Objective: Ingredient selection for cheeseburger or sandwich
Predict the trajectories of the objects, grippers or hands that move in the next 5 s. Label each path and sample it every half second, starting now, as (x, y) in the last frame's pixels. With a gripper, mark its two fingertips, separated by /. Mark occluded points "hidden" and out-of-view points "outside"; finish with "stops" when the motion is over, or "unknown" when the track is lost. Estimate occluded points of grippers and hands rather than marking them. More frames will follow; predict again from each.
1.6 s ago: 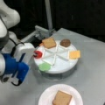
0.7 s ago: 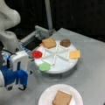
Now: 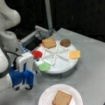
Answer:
gripper: (37, 71)/(39, 60) (39, 70)/(41, 59) (39, 71)/(41, 60) (40, 71)/(42, 60) (40, 71)/(42, 60) (42, 70)/(43, 60) (41, 71)/(42, 60) (42, 70)/(43, 60) (43, 67)/(43, 63) (43, 67)/(43, 66) (43, 67)/(43, 67)

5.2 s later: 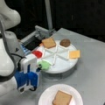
green lettuce leaf: (44, 65) (40, 65) (42, 68) (45, 72) (48, 76) (53, 85) (58, 92) (63, 94) (63, 97) (62, 100) (63, 100)
gripper: (41, 67)/(41, 66) (37, 67)/(37, 67) (37, 68)/(37, 68) (38, 70)/(38, 70) (45, 80)/(45, 79) (51, 89)/(51, 89) (56, 93)/(56, 92) (60, 95)/(60, 94) (60, 97)/(61, 96) (59, 101)/(59, 100) (61, 101)/(61, 100)

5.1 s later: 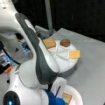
green lettuce leaf: (63, 100) (63, 100) (63, 100) (63, 100) (63, 100) (63, 100) (65, 98) stops
gripper: (61, 100)/(61, 100) (61, 100)/(62, 99) (61, 100)/(61, 99) (60, 100)/(61, 99) (60, 100)/(61, 99) (61, 100)/(61, 99) (59, 103)/(62, 95) outside/(64, 91) (55, 102)/(62, 87) (53, 91)/(64, 78) (51, 79)/(63, 69)

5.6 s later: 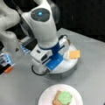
gripper: (49, 70)/(60, 60) (48, 61)/(58, 53) (51, 59)/(60, 51) (52, 56)/(61, 49) (50, 56)/(59, 48) (51, 56)/(59, 49) (50, 57)/(59, 49) (51, 57)/(59, 50) (50, 58)/(59, 51) stops

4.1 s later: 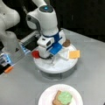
red tomato slice: (37, 54) (37, 54) (37, 55) (37, 55) (37, 56) (37, 57) (37, 59) (38, 62) (40, 64) (40, 64) (40, 64)
bread slice: hidden hidden hidden hidden (47, 44) (45, 44) (42, 46) (40, 48) (39, 49) stops
brown burger patty: (65, 43) (65, 43) (65, 43) (64, 43) (64, 42) (62, 42) (59, 42) (57, 42) hidden hidden hidden
yellow cheese slice: (74, 54) (74, 54) (74, 54) (74, 54) (74, 53) (74, 52) (73, 50) (71, 47) (70, 46) stops
gripper: (50, 58)/(59, 51) (51, 58)/(58, 51) (51, 59)/(58, 51) (52, 59)/(58, 51) (53, 59)/(58, 51) (54, 60)/(57, 51) (55, 60)/(56, 52) (55, 60)/(56, 52) (55, 60)/(54, 52) (54, 59)/(53, 51) (54, 59)/(53, 51)

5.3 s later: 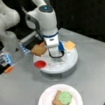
red tomato slice: (40, 64) (41, 64) (42, 65) (42, 65) (42, 66) (43, 66) (44, 66) stops
bread slice: (39, 50) (39, 50) (38, 51) (38, 52) (38, 52) (37, 53) stops
brown burger patty: hidden hidden (49, 43) (49, 43) (49, 43) (47, 43) stops
yellow cheese slice: (70, 45) (70, 45) (68, 44) (68, 44) (68, 44) (67, 44) stops
gripper: (55, 58)/(53, 50) (56, 58)/(52, 50) (57, 58)/(52, 51) (57, 58)/(52, 51) (58, 58)/(52, 51) (59, 58)/(52, 51) (59, 58)/(52, 51) (59, 58)/(52, 51) (59, 57)/(53, 51) (59, 56)/(53, 50) (59, 54)/(53, 47)

